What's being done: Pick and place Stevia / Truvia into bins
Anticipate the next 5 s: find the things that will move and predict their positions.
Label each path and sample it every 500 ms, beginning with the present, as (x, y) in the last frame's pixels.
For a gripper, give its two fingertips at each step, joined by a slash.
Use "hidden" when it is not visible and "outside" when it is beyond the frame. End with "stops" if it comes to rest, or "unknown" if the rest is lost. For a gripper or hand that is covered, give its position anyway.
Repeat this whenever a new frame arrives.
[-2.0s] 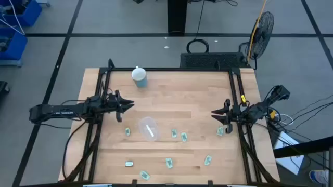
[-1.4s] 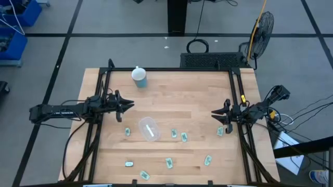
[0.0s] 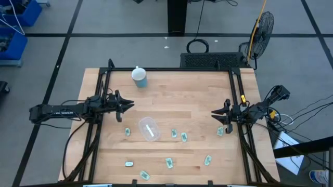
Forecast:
robot's left gripper: (134, 102)/(134, 105) (134, 102)/(134, 105) (134, 102)/(134, 105) (134, 102)/(134, 105) (131, 94)/(132, 97) (131, 97)/(131, 99) (135, 113)/(135, 116) (129, 130)/(130, 132) (129, 129)/(129, 130) (137, 130)/(137, 131) (150, 123)/(150, 123)

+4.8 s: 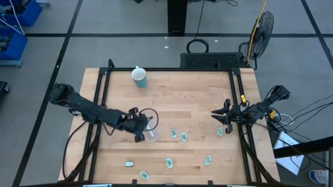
green sweetener packet: (220, 131) (220, 131) (220, 131) (220, 131) (220, 131) hidden hidden hidden (219, 130) (216, 127) (216, 126)
robot's left gripper: (146, 125)/(146, 125) (150, 121)/(150, 124) (151, 121)/(152, 125) (154, 122)/(154, 125) stops
robot's right gripper: (211, 116)/(211, 113) (215, 131)/(214, 127) (219, 138)/(217, 135) (220, 132)/(219, 128) (214, 121)/(213, 117) (217, 131)/(217, 130) (224, 131)/(225, 129) (224, 131)/(226, 127) (222, 129)/(223, 126) (218, 125)/(219, 122) (217, 124)/(218, 122)

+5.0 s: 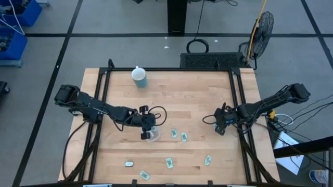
green sweetener packet: (216, 126) (198, 118) (181, 112) (169, 109) (167, 106) (167, 107) (165, 108) hidden hidden hidden hidden
robot's left gripper: (154, 121)/(154, 125) (156, 116)/(157, 120) (170, 112)/(171, 116) (169, 108)/(170, 111) (167, 109)/(167, 110) (164, 105)/(166, 110) (165, 105)/(166, 110) (165, 108)/(165, 108) (147, 127)/(147, 127) (147, 124)/(147, 127) (151, 123)/(152, 127)
robot's right gripper: (217, 124)/(218, 122) (200, 121)/(200, 121) (184, 109)/(184, 109) (170, 105)/(170, 105) (172, 102)/(172, 102) (170, 106)/(170, 106) (168, 107)/(168, 107) (168, 108)/(169, 106) (169, 110)/(170, 106) (171, 116)/(172, 112) (185, 134)/(185, 130)

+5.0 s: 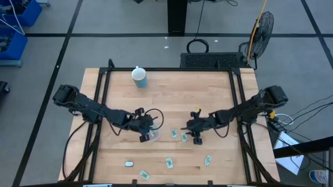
green sweetener packet: (184, 137) (180, 129) (176, 121) (173, 115) (172, 112) (168, 113) (161, 118) (154, 123) hidden (149, 126) hidden
robot's left gripper: (151, 123)/(152, 127) (152, 120)/(153, 124) (155, 120)/(157, 124) (166, 114)/(167, 118) (169, 108)/(171, 112) (172, 110)/(174, 113) (170, 114)/(170, 114) (151, 123)/(151, 123) (149, 126)/(150, 128) (153, 122)/(154, 126) (154, 119)/(156, 123)
robot's right gripper: (185, 134)/(185, 130) (184, 136)/(183, 132) (179, 128)/(179, 127) (173, 111)/(173, 110) (172, 110)/(173, 109) (172, 109)/(172, 109) (172, 112)/(172, 111) (171, 118)/(171, 114) (172, 126)/(172, 121) (174, 131)/(174, 126) (172, 131)/(171, 128)

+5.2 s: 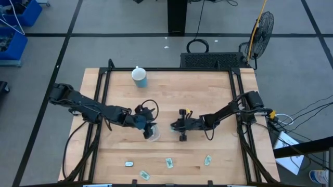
green sweetener packet: (172, 128) (164, 119) (163, 118) (158, 123) (154, 129) (150, 133) stops
green sweetener packet: (129, 164) (129, 164) (129, 164) (129, 164) (129, 164) (129, 164) (129, 164) (129, 164) (139, 150) (150, 135) (154, 130)
robot's left gripper: (155, 119)/(156, 123) (160, 117)/(162, 122) (163, 114)/(164, 118) (163, 119)/(163, 119) (147, 130)/(147, 130) (144, 136)/(145, 140) (131, 158)/(131, 161) (131, 161)/(131, 164) (149, 133)/(149, 133) (152, 126)/(152, 129) (149, 158)/(148, 163)
robot's right gripper: (170, 125)/(170, 124) (165, 115)/(165, 115) (165, 115)/(165, 115) (164, 119)/(164, 118) (166, 125)/(166, 120) (167, 130)/(167, 126) (166, 125)/(166, 121) (166, 125)/(166, 121) stops

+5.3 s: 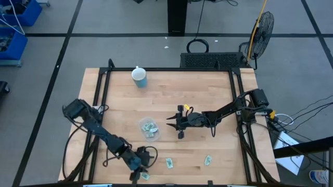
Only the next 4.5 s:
green sweetener packet: (145, 175) (145, 167) (145, 159) hidden hidden hidden hidden (146, 126) stops
green sweetener packet: (208, 160) (208, 160) (208, 160) (208, 160) (208, 160) (208, 160) (208, 160) (204, 156) (183, 141) (157, 133)
robot's left gripper: (148, 168)/(147, 172) (144, 171)/(143, 176) (143, 167)/(143, 167) (144, 127)/(144, 127) (148, 122)/(148, 126) (158, 121)/(158, 126) (158, 121)/(157, 125) (159, 116)/(158, 120) (159, 115)/(159, 119) (145, 101)/(147, 105)
robot's right gripper: (166, 123)/(166, 119) (166, 123)/(166, 119) (167, 121)/(167, 117) (167, 122)/(167, 118) (184, 131)/(184, 128) (205, 148)/(204, 145) (211, 164)/(210, 161) (208, 160)/(207, 157) (185, 142)/(185, 141) (160, 131)/(160, 130)

